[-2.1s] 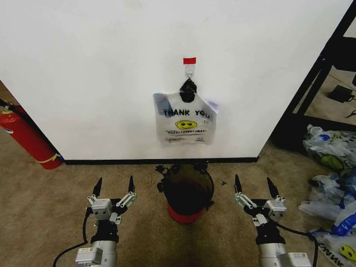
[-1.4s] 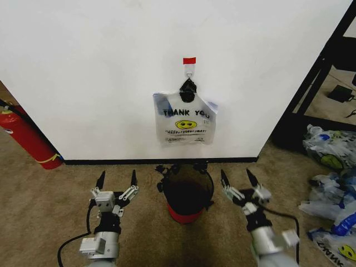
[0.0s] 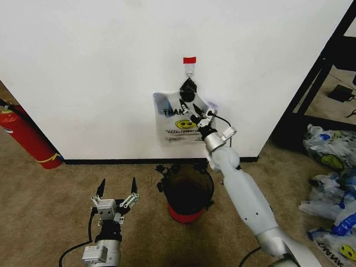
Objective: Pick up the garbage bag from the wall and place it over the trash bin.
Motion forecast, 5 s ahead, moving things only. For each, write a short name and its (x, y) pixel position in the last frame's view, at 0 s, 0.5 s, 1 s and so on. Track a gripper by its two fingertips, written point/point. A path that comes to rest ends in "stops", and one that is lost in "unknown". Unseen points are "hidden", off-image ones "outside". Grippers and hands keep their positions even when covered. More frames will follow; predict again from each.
clear plastic bag with blue handles: (185, 119) (185, 119) (185, 119) (185, 119) (185, 119) (185, 119) (185, 119) (187, 120) (189, 121) (195, 128) (202, 138)
robot's right gripper: (193, 103)/(182, 100) (190, 102)/(179, 98) (190, 102)/(179, 98) (189, 99)/(178, 95) (190, 95)/(179, 90) (189, 95)/(184, 92) (186, 94)/(185, 94) (189, 97)/(189, 97) (190, 112)/(190, 112) (192, 134)/(192, 134) (202, 156)/(202, 156)

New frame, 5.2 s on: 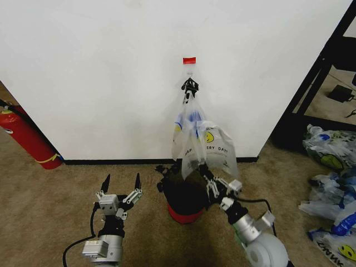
clear plastic bag with blue handles: (204, 142) (196, 150) (197, 152) (199, 155) (200, 155) (200, 149) (201, 141) (204, 135) (204, 136) stops
robot's left gripper: (110, 176)/(137, 174) (109, 176)/(136, 174) (111, 176)/(137, 174) (111, 176)/(137, 174) (111, 177)/(138, 175) (114, 177)/(140, 176) (122, 163)/(148, 164) (154, 139)/(179, 143) (185, 137)/(207, 148) (200, 132)/(215, 144) (198, 134)/(212, 147)
robot's right gripper: (202, 170)/(202, 170) (198, 191)/(198, 191) (197, 208)/(197, 208) (198, 218)/(198, 218) (199, 219)/(198, 219) (201, 220)/(201, 221) (214, 169)/(214, 169) (231, 157)/(231, 157) (230, 159)/(230, 159) (228, 162)/(227, 162) (227, 162)/(227, 162)

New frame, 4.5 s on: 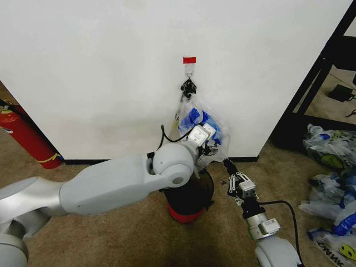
clear plastic bag with blue handles: (202, 137) (202, 137) (200, 137) (195, 138) (191, 140) (189, 140) (189, 139) (188, 139) (185, 138) (183, 138) (183, 137)
robot's left gripper: (200, 132)/(215, 144) (198, 134)/(212, 147) (197, 142)/(202, 147) (198, 139)/(198, 140) (184, 121)/(184, 121) (187, 127)/(187, 127) (188, 132)/(188, 133) (182, 130)/(182, 130) (171, 131)/(171, 131) stops
robot's right gripper: (228, 162)/(227, 162) (227, 162)/(227, 162) (228, 160)/(228, 160) (230, 160)/(230, 160) (237, 168)/(236, 169) (265, 153)/(247, 156) (239, 125)/(222, 142) (194, 120)/(186, 141) (197, 134)/(190, 154) (197, 144)/(194, 154) (198, 147)/(198, 147)

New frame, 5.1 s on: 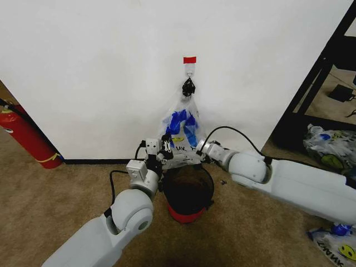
clear plastic bag with blue handles: (182, 137) (185, 141) (188, 146) (191, 150) (195, 155) (198, 160) (203, 164) (199, 160) (189, 161) (185, 170) (186, 180)
robot's left gripper: (169, 133)/(169, 133) (160, 137)/(160, 137) (157, 145)/(157, 145) (155, 168)/(156, 168) (154, 171)/(154, 171) (156, 148)/(156, 148) (169, 146)/(169, 146) (162, 140)/(162, 140) (157, 142)/(157, 142) (152, 161)/(152, 161) (157, 180)/(157, 180)
robot's right gripper: (200, 146)/(200, 146) (213, 123)/(213, 123) (222, 142)/(222, 142) (228, 170)/(228, 170) (231, 182)/(231, 182) (246, 157)/(246, 157) (251, 146)/(251, 146) (223, 133)/(223, 133) (215, 135)/(215, 135) (204, 159)/(204, 159) (216, 182)/(216, 182)

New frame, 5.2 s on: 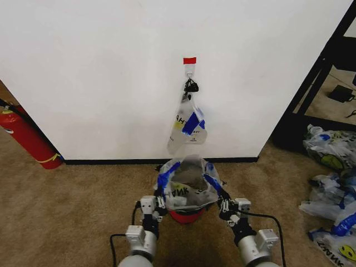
clear plastic bag with blue handles: (188, 184) (195, 181) (194, 188) (191, 190) (191, 192) (191, 190) (192, 189) (193, 189) (194, 189) stops
robot's left gripper: (159, 186)/(160, 186) (166, 185)/(166, 185) (161, 194)/(161, 194) (160, 203)/(160, 203) (161, 209)/(161, 209) (160, 206)/(160, 206) (161, 205)/(161, 205) (165, 208)/(165, 208) (161, 205)/(166, 206) (153, 203)/(173, 208) (150, 206)/(173, 214)
robot's right gripper: (220, 189)/(220, 189) (226, 185)/(226, 185) (231, 203)/(231, 203) (227, 200)/(227, 200) (225, 201)/(225, 201) (224, 194)/(224, 194) (225, 192)/(225, 192) (226, 192)/(226, 192) (229, 191)/(225, 191) (238, 189)/(223, 187) (245, 188)/(226, 185)

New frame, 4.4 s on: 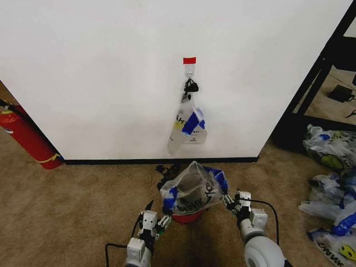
clear plastic bag with blue handles: (194, 189) (196, 190) (198, 190) (201, 192) (198, 192) (198, 192) (198, 192) (198, 192) (199, 192) (183, 175) (185, 177)
red and black trash bin: (187, 192) (187, 192) (187, 192) (187, 192) (187, 192) (187, 192) (187, 192) (187, 192) (189, 193) (173, 178) (174, 179)
robot's left gripper: (153, 203)/(169, 206) (152, 205)/(175, 212) (146, 194)/(171, 200) (144, 178)/(169, 182) (143, 174)/(167, 178) (149, 158)/(169, 163) (164, 166)/(181, 171) (169, 169)/(179, 172) (171, 173)/(173, 173) (154, 165)/(155, 165) (153, 173)/(154, 173)
robot's right gripper: (237, 189)/(224, 188) (243, 188)/(224, 185) (253, 195)/(235, 191) (248, 192)/(235, 194) (247, 182)/(235, 198) (268, 184)/(252, 186) (275, 182)/(258, 181) (272, 181)/(255, 180) (269, 183)/(253, 182) (266, 182)/(249, 180) (265, 185)/(243, 179)

